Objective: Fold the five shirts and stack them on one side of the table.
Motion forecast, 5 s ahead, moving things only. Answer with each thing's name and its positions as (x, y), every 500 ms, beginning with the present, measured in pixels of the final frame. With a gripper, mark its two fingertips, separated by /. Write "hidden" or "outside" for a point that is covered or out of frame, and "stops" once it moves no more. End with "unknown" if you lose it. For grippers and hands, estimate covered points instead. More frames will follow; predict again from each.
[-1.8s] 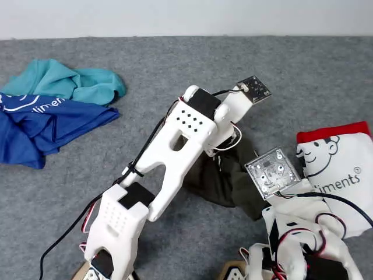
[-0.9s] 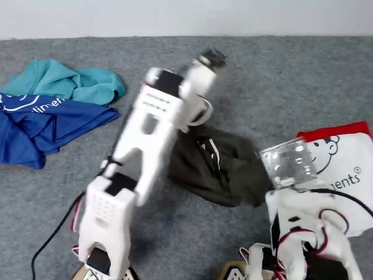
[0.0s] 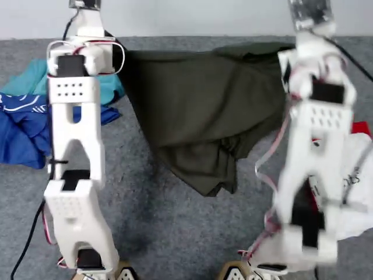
dark olive T-shirt: (204, 108) (199, 86) (207, 71) (211, 81) (199, 145) (193, 154) (197, 121) (194, 126) (191, 140) (186, 155) (183, 161)
left gripper: (108, 37)/(105, 36) (106, 8)/(102, 6) (108, 4)/(103, 3) (79, 4)/(70, 3) (29, 36)/(20, 37) (25, 58)/(18, 59) (68, 50)/(61, 50) (98, 59)/(93, 59) (103, 85)/(99, 85) (99, 117)/(95, 117) (99, 138)/(93, 139)
right gripper: (289, 52)/(294, 51) (283, 20)/(288, 19) (302, 6)/(308, 5) (336, 20)/(343, 19) (365, 82)/(371, 81) (347, 70)/(353, 69) (307, 20)/(314, 19) (281, 33)/(286, 32) (268, 72)/(273, 70) (260, 133)/(264, 131) (251, 185)/(257, 182)

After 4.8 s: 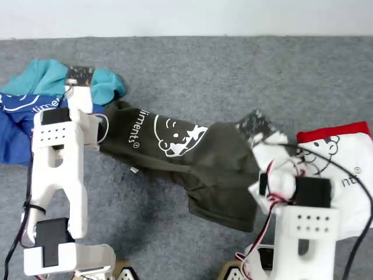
dark olive T-shirt: (184, 160) (181, 162) (179, 164) (178, 165) (179, 165) (183, 165) (196, 165) (199, 166) (198, 164) (195, 161) (163, 155)
left gripper: (98, 139)/(93, 139) (102, 137)/(92, 138) (107, 136)/(91, 138) (111, 134)/(92, 136) (116, 132)/(96, 132) (119, 132)/(98, 132) (119, 133)/(98, 133) (138, 126)/(120, 123) (140, 121)/(129, 119) (136, 117)/(133, 117) (99, 108)/(96, 108)
right gripper: (252, 185)/(256, 183) (250, 185)/(257, 180) (248, 184)/(258, 176) (244, 179)/(254, 171) (237, 167)/(243, 163) (246, 160)/(250, 158) (270, 164)/(275, 164) (274, 165)/(279, 165) (269, 165)/(274, 164) (263, 166)/(268, 164) (239, 169)/(247, 164)

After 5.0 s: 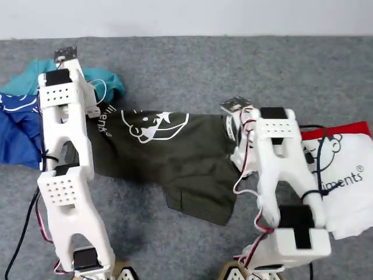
left gripper: (99, 108)/(96, 108) (105, 97)/(96, 97) (106, 93)/(92, 94) (106, 92)/(91, 93) (112, 100)/(90, 100) (117, 111)/(87, 109) (115, 132)/(81, 127) (113, 183)/(78, 164) (111, 171)/(83, 163) (110, 163)/(83, 155) (108, 157)/(91, 153)
right gripper: (239, 169)/(247, 164) (225, 194)/(240, 181) (213, 223)/(225, 202) (209, 223)/(215, 213) (206, 210)/(210, 204) (204, 193)/(207, 189) (204, 174)/(207, 170) stops

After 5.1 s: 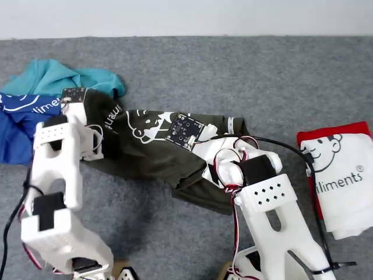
dark olive T-shirt: (163, 152) (168, 150) (166, 147) (170, 155) (174, 163) (176, 170) (175, 169) (174, 168) (172, 168) stops
left gripper: (107, 156)/(92, 153) (106, 154)/(101, 153) (92, 118)/(87, 118) (100, 140)/(95, 139) (108, 163)/(102, 161) (128, 189)/(111, 177) (124, 185)/(119, 182) (159, 164)/(154, 162) (135, 148)/(125, 144) (125, 146)/(108, 138) (121, 144)/(103, 136)
right gripper: (204, 173)/(207, 169) (204, 173)/(207, 169) (224, 124)/(228, 120) (228, 126)/(233, 123) (233, 129)/(237, 125) (231, 136)/(235, 133) (230, 139)/(234, 135) stops

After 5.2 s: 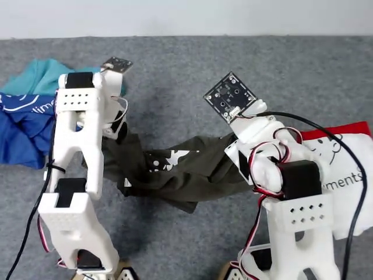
dark olive T-shirt: (170, 167) (170, 167) (172, 168) (172, 164) (170, 155) (174, 148) (183, 184) (189, 223) (185, 173) (175, 148) (166, 123)
left gripper: (120, 143)/(101, 135) (118, 148)/(102, 141) (129, 153)/(120, 149) (122, 142)/(117, 140) (101, 123)/(96, 122) (49, 104)/(44, 102) (13, 137)/(9, 138) (5, 178)/(2, 180) (20, 113)/(14, 112) (44, 88)/(39, 87) (68, 63)/(63, 63)
right gripper: (228, 141)/(233, 137) (228, 141)/(233, 137) (229, 147)/(234, 143) (240, 138)/(245, 135) (257, 118)/(262, 115) (300, 102)/(309, 100) (344, 153)/(351, 153) (370, 207)/(372, 210) (358, 114)/(363, 113) (309, 62)/(314, 60) (261, 9)/(266, 7)

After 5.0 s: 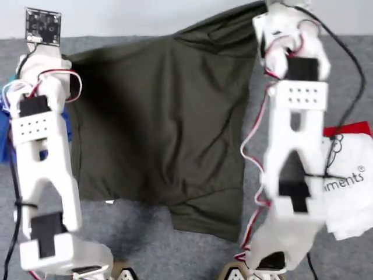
dark olive T-shirt: (166, 123) (168, 117) (171, 122) (170, 143) (170, 149) (169, 154) (168, 157) (168, 158) stops
left gripper: (68, 63)/(63, 63) (81, 52)/(76, 52) (90, 59)/(85, 59) (92, 97)/(87, 96) (89, 119)/(85, 117) (87, 140)/(82, 138) (82, 156)/(77, 153) (83, 164)/(74, 159) (88, 152)/(72, 146) (100, 136)/(83, 130) (120, 128)/(103, 121)
right gripper: (261, 9)/(266, 7) (254, 6)/(259, 4) (252, 33)/(257, 31) (245, 93)/(250, 91) (238, 133)/(243, 130) (231, 172)/(236, 170) (224, 197)/(230, 194) (221, 200)/(230, 193) (227, 187)/(240, 179) (231, 169)/(246, 162) (231, 154)/(247, 148)

